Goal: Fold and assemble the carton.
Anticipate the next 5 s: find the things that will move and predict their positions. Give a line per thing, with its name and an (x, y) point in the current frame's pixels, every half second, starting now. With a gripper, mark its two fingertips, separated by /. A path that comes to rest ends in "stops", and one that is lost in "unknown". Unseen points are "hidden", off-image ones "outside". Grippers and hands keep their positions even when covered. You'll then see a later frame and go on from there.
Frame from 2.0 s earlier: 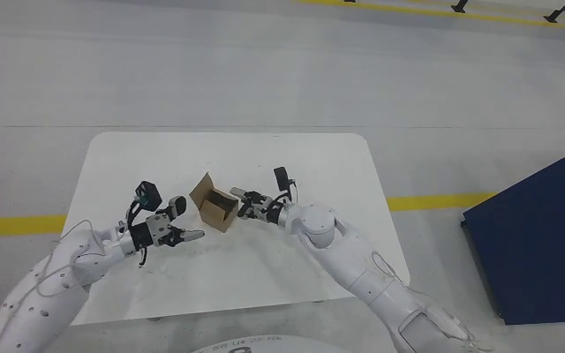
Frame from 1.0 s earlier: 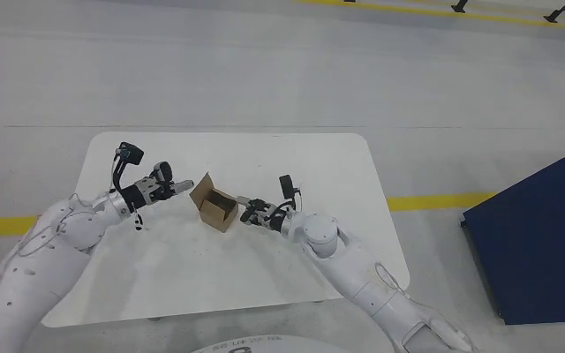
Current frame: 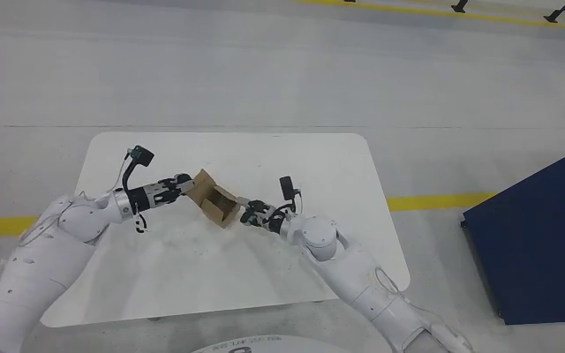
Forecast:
brown cardboard carton: (213, 200) (209, 204) (206, 206) (199, 202) (201, 205) (200, 215) (201, 216) (208, 218) stops
robot's left gripper: (196, 182)/(196, 183) (189, 189)/(189, 189) (186, 188)/(187, 188) (175, 180)/(176, 181) (181, 188)/(185, 188) (146, 195)/(157, 206) (179, 219)/(188, 246) (197, 230)/(206, 267) (182, 210)/(194, 244) (172, 196)/(190, 223) (169, 197)/(186, 223)
robot's right gripper: (236, 196)/(244, 214) (230, 197)/(241, 215) (230, 194)/(246, 222) (228, 196)/(242, 222) (231, 202)/(245, 227) (224, 210)/(238, 234) (212, 197)/(225, 225) (220, 184)/(228, 215) (237, 182)/(238, 212) (247, 190)/(244, 217) (244, 194)/(242, 222)

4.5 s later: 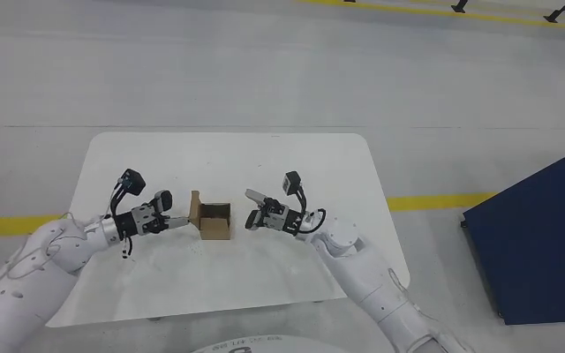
brown cardboard carton: (210, 218) (209, 217) (209, 217) (211, 214) (209, 214) (208, 214) (207, 210) (206, 208) (213, 208) (219, 208) (220, 208)
robot's left gripper: (172, 196)/(190, 223) (169, 197)/(186, 223) (170, 202)/(187, 231) (170, 203)/(187, 233) (169, 202)/(187, 230) (163, 201)/(182, 226) (164, 202)/(183, 227) (163, 196)/(187, 213) (176, 192)/(202, 205) (178, 191)/(205, 204) (180, 185)/(205, 199)
robot's right gripper: (247, 190)/(244, 217) (244, 194)/(242, 222) (228, 190)/(219, 216) (220, 183)/(214, 209) (218, 180)/(214, 208) (221, 169)/(209, 198) (213, 174)/(209, 203) (208, 176)/(207, 204) (214, 178)/(211, 205) (224, 182)/(215, 205) (251, 161)/(241, 190)

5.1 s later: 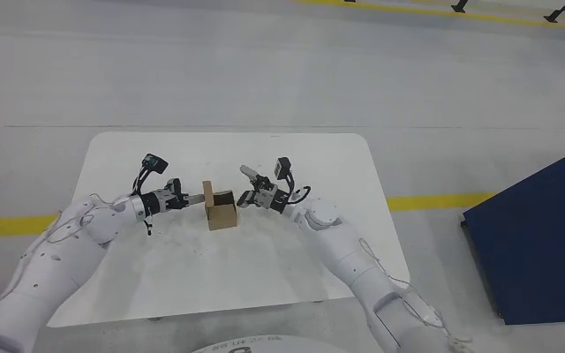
brown cardboard carton: (220, 208) (212, 213) (210, 213) (211, 216) stops
robot's left gripper: (180, 185)/(206, 199) (181, 190)/(208, 204) (178, 190)/(206, 205) (178, 192)/(206, 207) (178, 193)/(205, 209) (178, 193)/(206, 209) (179, 194)/(206, 210) stops
robot's right gripper: (243, 166)/(237, 196) (225, 176)/(224, 206) (237, 172)/(230, 201) (244, 193)/(238, 217) (232, 204)/(233, 218) (229, 207)/(231, 221) (232, 205)/(233, 221) (228, 208)/(230, 222) (226, 210)/(228, 224) (228, 209)/(230, 223) (231, 205)/(233, 225)

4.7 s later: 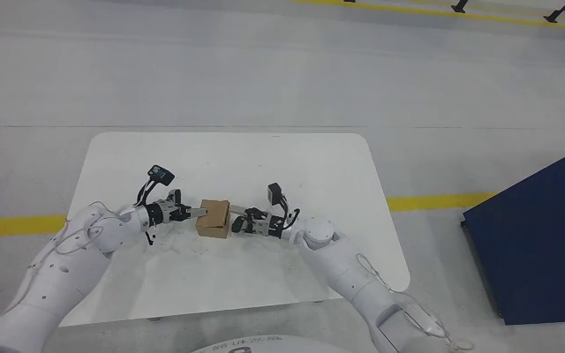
brown cardboard carton: (213, 219) (213, 219) (212, 219) (209, 218) (209, 217) (209, 217) (208, 217) (206, 217) (204, 217) (202, 217) (199, 217)
robot's left gripper: (180, 196)/(208, 212) (180, 197)/(208, 213) (180, 196)/(208, 212) (181, 195)/(208, 211) (171, 184)/(196, 203) (121, 172)/(147, 193) stops
robot's right gripper: (230, 205)/(233, 224) (224, 208)/(231, 232) (220, 213)/(225, 228) (219, 212)/(224, 225) (227, 198)/(230, 216) (214, 196)/(215, 197) (209, 213)/(209, 214) (203, 209)/(204, 209) (205, 197)/(205, 198) (224, 210)/(224, 210) (217, 202)/(217, 202)

